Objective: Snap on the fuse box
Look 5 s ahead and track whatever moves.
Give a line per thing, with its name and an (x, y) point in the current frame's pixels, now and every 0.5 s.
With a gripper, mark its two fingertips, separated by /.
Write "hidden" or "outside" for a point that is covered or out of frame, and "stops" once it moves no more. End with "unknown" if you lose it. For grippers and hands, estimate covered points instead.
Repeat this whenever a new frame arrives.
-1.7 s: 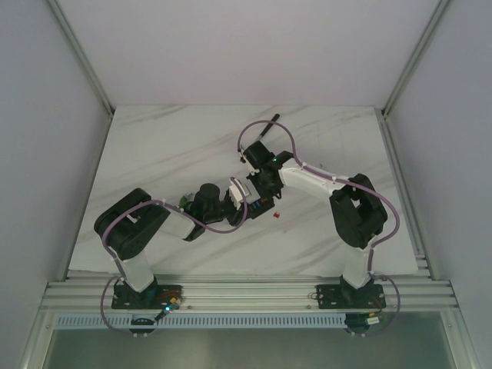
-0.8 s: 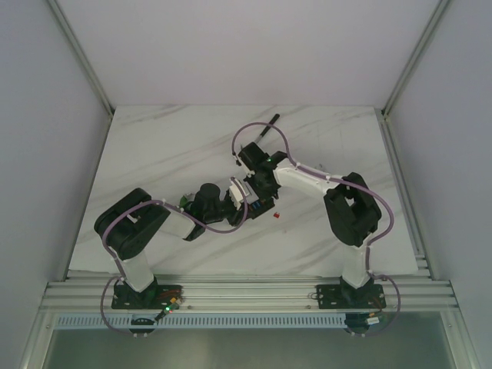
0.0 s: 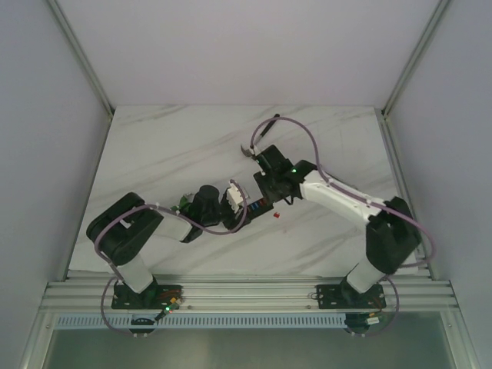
robot's left gripper: (242, 207)/(251, 221) (230, 191)/(245, 204) (206, 184)/(229, 188) (204, 187)/(226, 190) (203, 186)/(225, 188) (202, 187)/(225, 190) (202, 187)/(225, 189) (203, 187)/(225, 189) (205, 185)/(227, 188) (206, 184)/(228, 187) (213, 186)/(234, 190)
robot's right gripper: (267, 200)/(278, 195) (272, 214)/(290, 208) (270, 215)/(289, 210) (277, 212)/(297, 208) (279, 216)/(297, 213) (283, 215)/(296, 214) (287, 215)/(298, 214) (285, 214)/(293, 213) (285, 213)/(293, 212) (287, 211)/(292, 211) (285, 216)/(290, 214)

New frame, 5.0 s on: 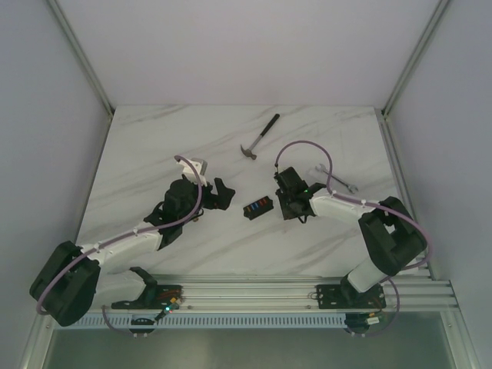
small red fuse: hidden hidden hidden hidden hidden hidden (262, 201) (262, 201) (262, 200) (258, 192) (252, 183)
robot's left gripper: (213, 186)/(233, 190) (214, 185)/(234, 189) (215, 184)/(236, 188) (217, 184)/(237, 188) (223, 186)/(242, 190) (251, 192)/(260, 194) (258, 196)/(263, 196) (260, 198)/(262, 198) (261, 198)/(261, 198) (253, 186)/(253, 186) (251, 182)/(251, 182)
robot's right gripper: (286, 216)/(290, 214) (285, 217)/(294, 215) (284, 217)/(293, 216) (286, 217)/(291, 216) (280, 209)/(284, 207) (263, 204)/(267, 200) (260, 204)/(264, 200) (260, 202)/(263, 199) (260, 203)/(265, 197) (262, 187)/(272, 182) (254, 182)/(258, 180)

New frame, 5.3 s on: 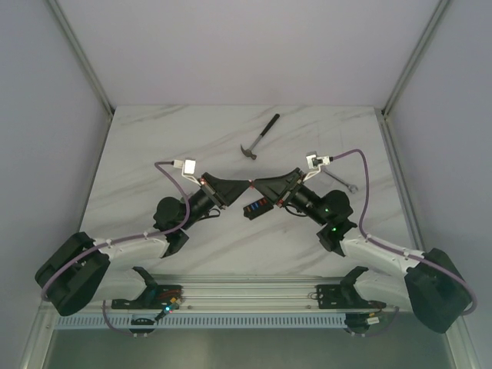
small red fuse: (251, 182) (251, 181) (253, 182) (261, 180) (271, 190) (273, 195) (271, 195) (270, 198) stops
robot's left gripper: (250, 181)/(250, 181) (250, 179)/(250, 179) (247, 181)/(251, 182) (235, 190)/(251, 199) (238, 204)/(251, 218) (244, 205)/(253, 217) (246, 206)/(253, 214) stops
robot's right gripper: (253, 182)/(254, 180) (253, 180)/(253, 180) (255, 180)/(255, 180) (264, 178)/(264, 178) (272, 186)/(272, 186) (273, 191)/(273, 191) (271, 191)/(271, 191) (269, 195)/(269, 195) stops

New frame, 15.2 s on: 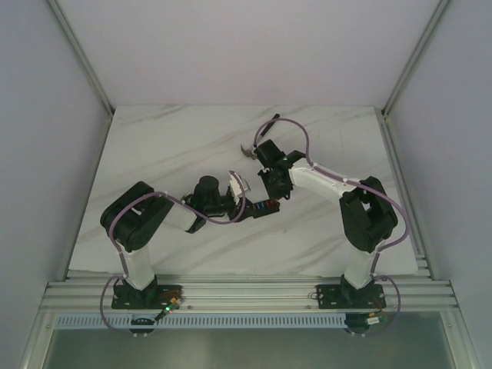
black fuse box: (265, 208) (265, 208) (265, 208) (264, 207) (259, 202) (255, 196) (259, 196) stops
small red fuse: (275, 201) (275, 201) (275, 201) (273, 200) (267, 194) (259, 185) stops
clear plastic fuse box cover: hidden hidden hidden hidden hidden (310, 175) (310, 175) (310, 175) (309, 178) (299, 183) (283, 184)
robot's left gripper: (252, 205)/(256, 213) (252, 205)/(256, 213) (252, 205)/(256, 213) (252, 205)/(256, 213) (244, 202)/(250, 209) (243, 201)/(256, 205) (260, 209)/(275, 214) (240, 192)/(259, 197) (195, 187)/(218, 188) (184, 194)/(208, 195) (179, 192)/(203, 192)
robot's right gripper: (273, 200)/(277, 198) (275, 200)/(276, 200) (276, 201)/(276, 201) (276, 201)/(276, 201) (287, 182)/(308, 177) (307, 170)/(331, 171) (307, 174)/(330, 175) (299, 181)/(320, 180) (297, 189)/(317, 187) (299, 189)/(310, 187) (265, 187)/(276, 185)

